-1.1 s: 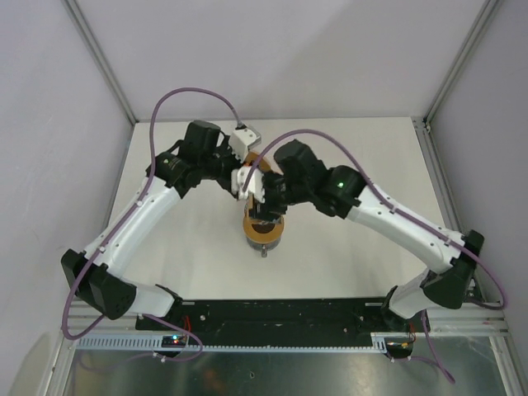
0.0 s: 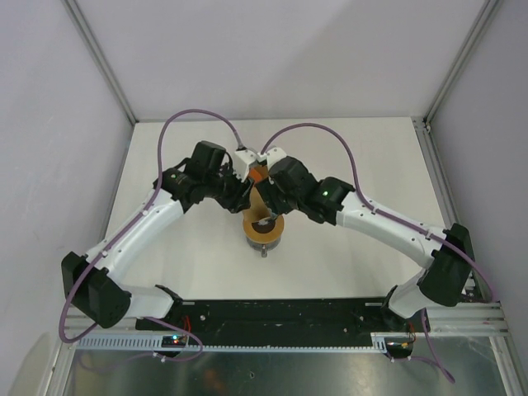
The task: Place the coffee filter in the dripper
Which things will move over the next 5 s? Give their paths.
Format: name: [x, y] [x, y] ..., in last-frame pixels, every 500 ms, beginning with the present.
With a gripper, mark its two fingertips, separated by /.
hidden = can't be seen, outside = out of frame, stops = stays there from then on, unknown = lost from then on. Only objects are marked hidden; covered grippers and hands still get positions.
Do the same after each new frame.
robot's left gripper: [242, 198]/[250, 206] [242, 200]/[250, 208] [241, 195]/[253, 206] [244, 188]/[256, 201] [224, 168]/[241, 181] [211, 171]/[230, 184] [201, 164]/[221, 175] stops
robot's right gripper: [268, 205]/[284, 195] [270, 209]/[286, 199] [269, 208]/[285, 197] [268, 201]/[286, 187] [263, 178]/[263, 178] [251, 200]/[251, 200] [255, 201]/[255, 201] [257, 211]/[257, 211] [260, 224]/[260, 224] [261, 224]/[261, 224] [258, 221]/[258, 221]

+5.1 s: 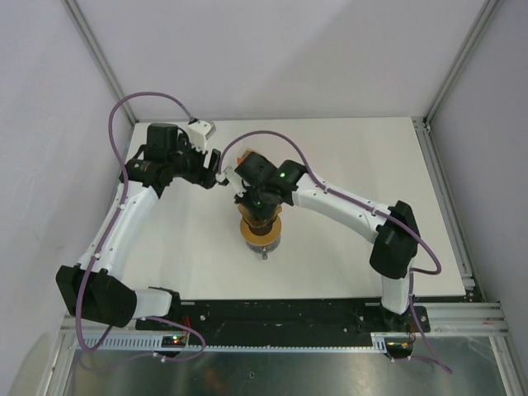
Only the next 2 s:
robot's left gripper: [201, 166]/[221, 176] [201, 166]/[221, 176] [199, 164]/[221, 176] [172, 174]/[198, 180] [163, 188]/[190, 189]
robot's right gripper: [257, 217]/[257, 217] [256, 212]/[256, 212] [280, 172]/[280, 172] [353, 172]/[382, 171] [366, 189]/[394, 191]

